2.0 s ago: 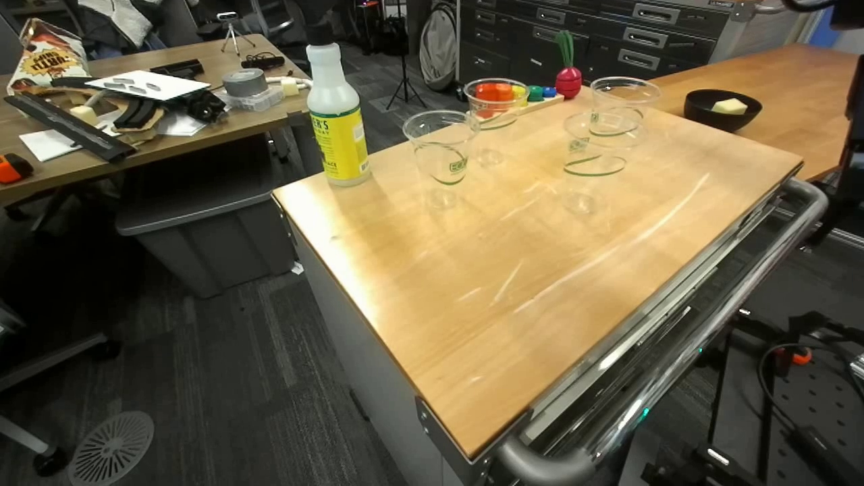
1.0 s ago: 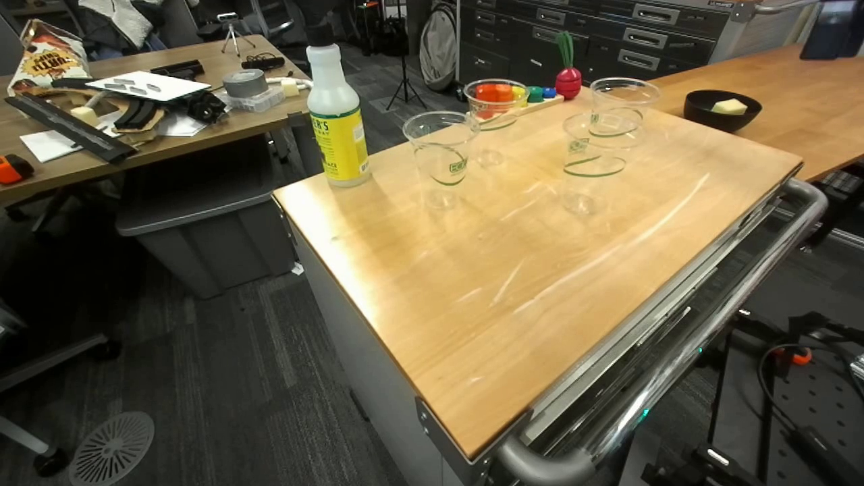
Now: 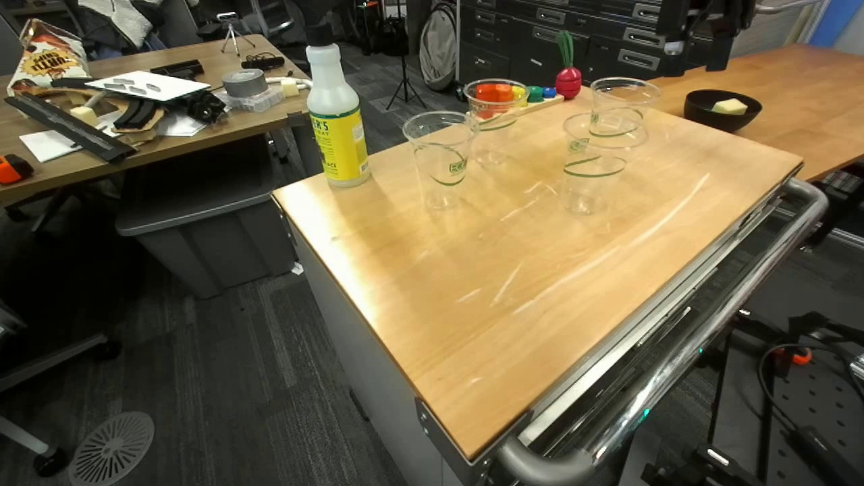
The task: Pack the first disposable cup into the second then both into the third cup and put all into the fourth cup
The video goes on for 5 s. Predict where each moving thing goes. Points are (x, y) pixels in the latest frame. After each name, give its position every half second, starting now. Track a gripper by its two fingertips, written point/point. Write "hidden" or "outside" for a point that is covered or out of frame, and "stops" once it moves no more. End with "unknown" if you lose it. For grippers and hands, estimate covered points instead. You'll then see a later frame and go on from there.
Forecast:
clear plastic cup: (616, 115) (616, 115) (616, 115) (613, 115) (613, 114) (633, 71) (645, 44) (645, 63) (632, 111) (620, 139) (609, 155)
gripper: (714, 73)/(676, 79) (692, 86)/(651, 87) (668, 102)/(632, 104) (641, 107)/(629, 108) (641, 107)/(638, 107) (661, 71)/(658, 72) (681, 11)/(678, 11) (675, 41)/(673, 41) (658, 95)/(657, 96) (657, 113)/(643, 115) (667, 100)/(638, 103)

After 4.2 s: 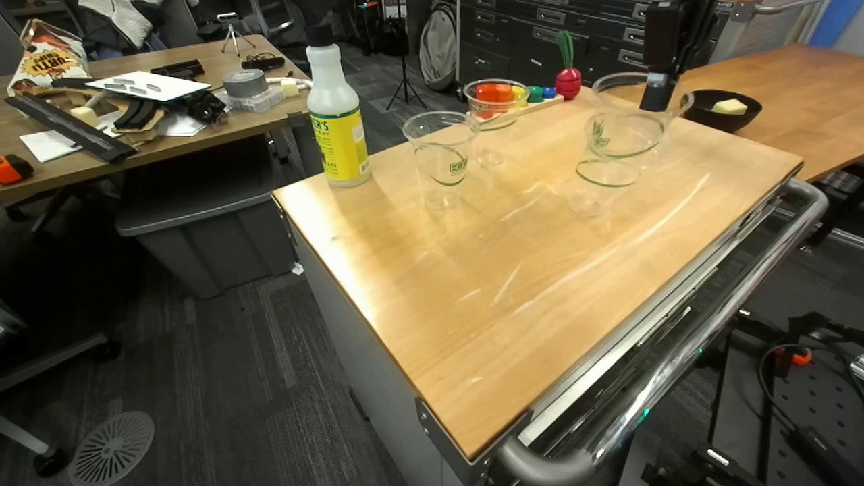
clear plastic cup: (626, 130) (615, 146) (607, 156) (602, 158) (599, 158) (604, 157) (626, 141) (665, 71) (633, 0) (548, 0) (520, 5)
clear plastic cup: (609, 163) (606, 162) (603, 162) (600, 163) (598, 163) (602, 162) (624, 147) (663, 78) (631, 3) (546, 2) (519, 10)
gripper: (655, 112)/(651, 113) (661, 106)/(640, 109) (667, 102)/(638, 106) (663, 114)/(632, 121) (645, 125)/(619, 132) (633, 138)/(626, 140) (651, 133)/(648, 133) (713, 36)/(710, 34) outside outside outside

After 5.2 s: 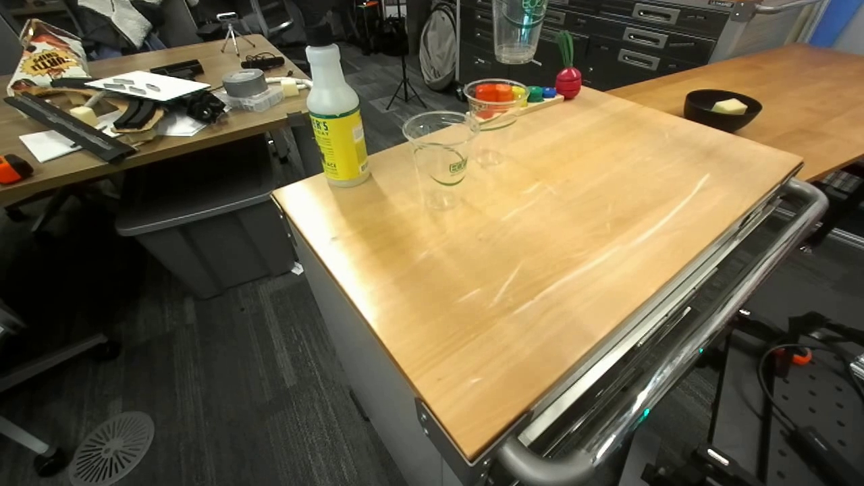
clear plastic cup: (520, 8) (514, 33) (508, 47) (504, 58) (507, 90) (505, 108) stops
clear plastic cup: (518, 15) (512, 40) (507, 54) (504, 64) (506, 95) (504, 114) stops
gripper: outside (542, 11)/(539, 9) (529, 16)/(526, 15) (526, 36)/(523, 34) (532, 49)/(516, 43) (545, 41)/(514, 32) (548, 46)/(511, 40) (538, 57)/(497, 55) (530, 52)/(489, 50) (549, 39)/(505, 39) (564, 34)/(518, 35)

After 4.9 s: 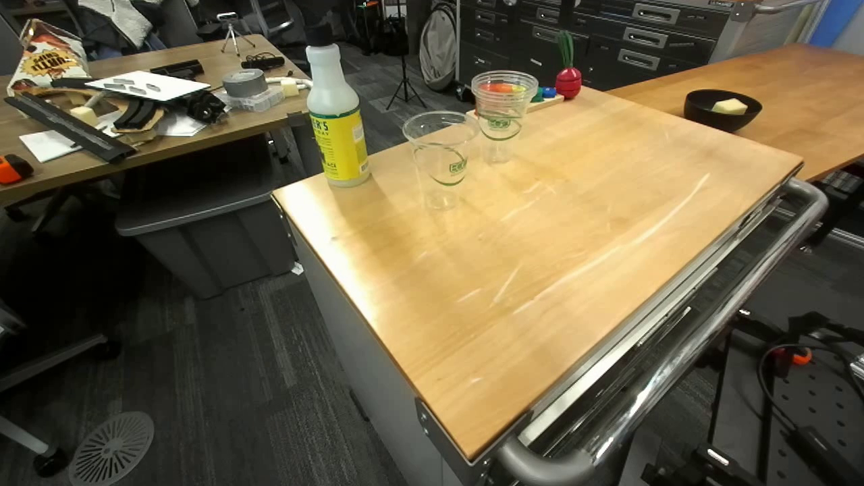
clear plastic cup: (501, 111) (501, 111) (501, 111) (506, 110) (513, 104) (531, 92) (522, 41) (496, 17) (464, 36) (459, 57) (455, 74)
clear plastic cup: (499, 116) (499, 116) (499, 116) (505, 115) (513, 109) (531, 97) (521, 47) (495, 24) (464, 43) (459, 65) (455, 81)
clear plastic cup: (499, 120) (499, 120) (499, 120) (504, 119) (513, 114) (531, 102) (521, 52) (495, 30) (463, 49) (458, 71) (454, 88)
gripper: (563, 31)/(517, 31) (567, 65)/(522, 69) (558, 78)/(514, 83) (553, 105)/(524, 110) (540, 97)/(535, 98) (557, 90)/(553, 90) (568, 9)/(564, 9) outside (495, 18)/(491, 18) (489, 44)/(486, 43) (484, 67)/(481, 67)

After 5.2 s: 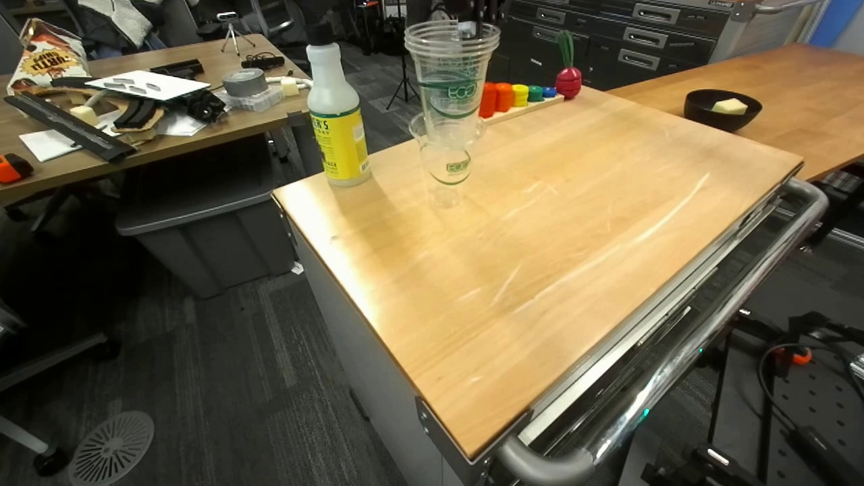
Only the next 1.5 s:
clear plastic cup: (451, 80) (453, 127) (455, 137) (456, 141)
clear plastic cup: (451, 86) (453, 133) (455, 143) (456, 147)
clear plastic cup: (451, 93) (453, 139) (455, 147) (456, 151)
gripper: (479, 67)/(476, 67) (482, 80)/(475, 82) (497, 60)/(467, 64) outside

